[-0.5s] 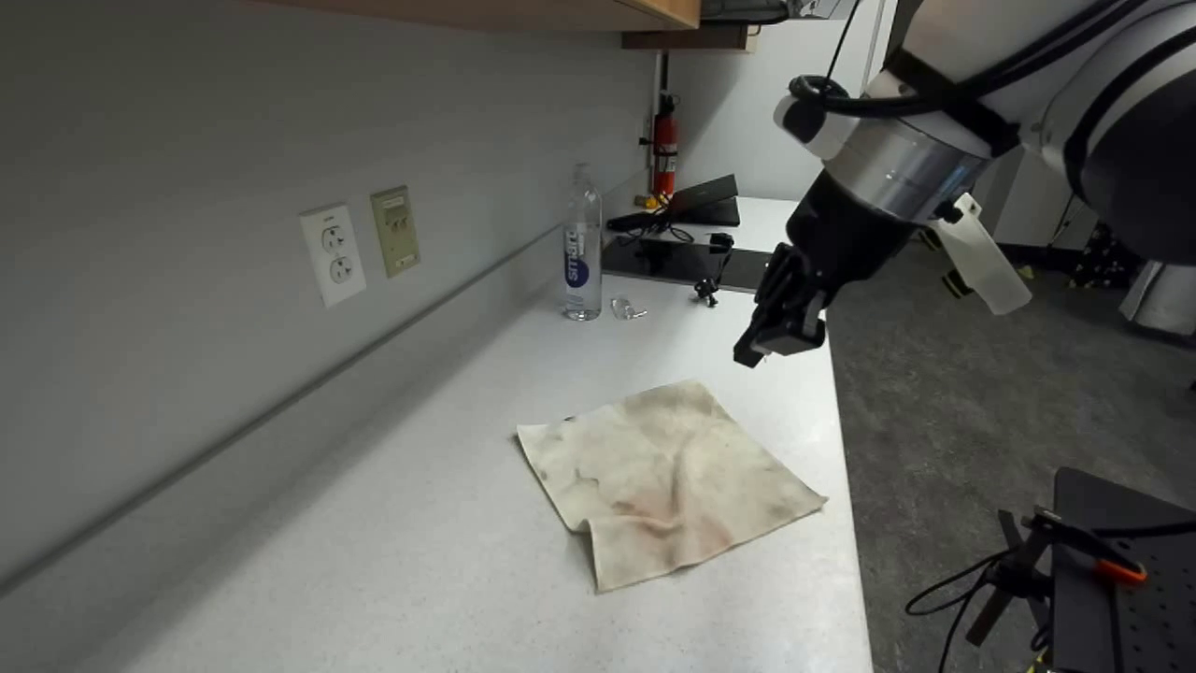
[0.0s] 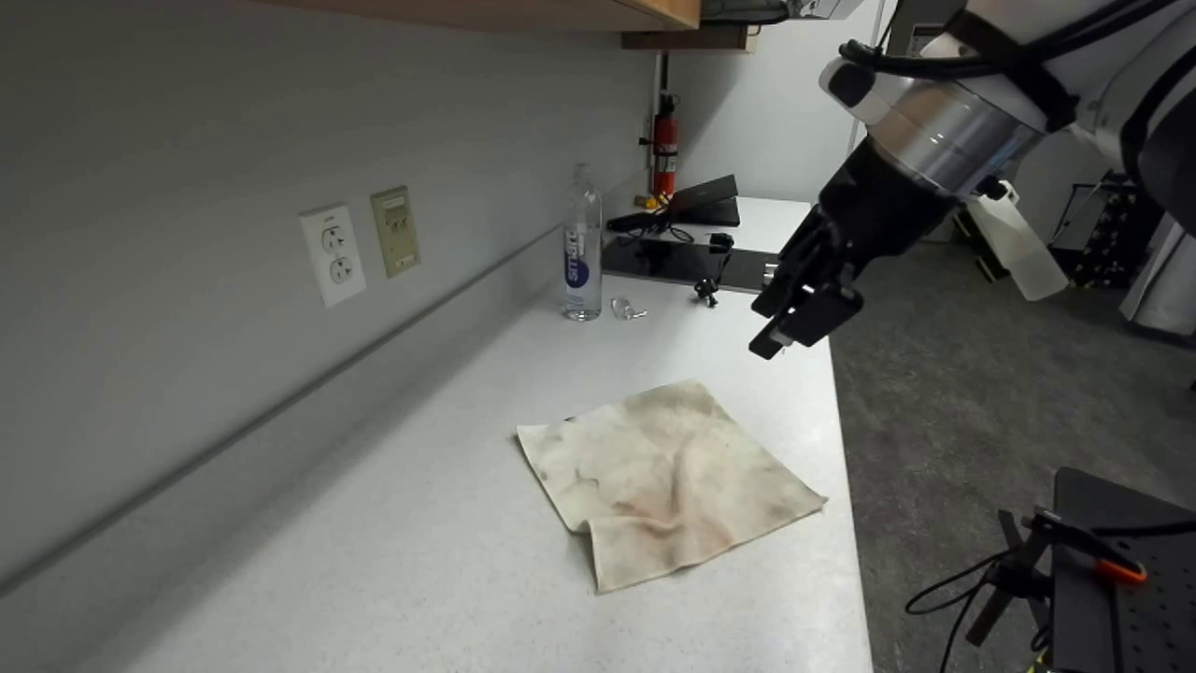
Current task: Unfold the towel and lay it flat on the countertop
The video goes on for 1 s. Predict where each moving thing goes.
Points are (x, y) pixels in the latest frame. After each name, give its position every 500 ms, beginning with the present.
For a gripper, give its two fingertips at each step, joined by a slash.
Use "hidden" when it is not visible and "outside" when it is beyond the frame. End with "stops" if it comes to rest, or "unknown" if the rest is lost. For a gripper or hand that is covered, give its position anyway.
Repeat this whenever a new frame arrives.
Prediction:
gripper: (759, 310)/(758, 347) (781, 275)/(777, 327) (776, 265)/(771, 315)

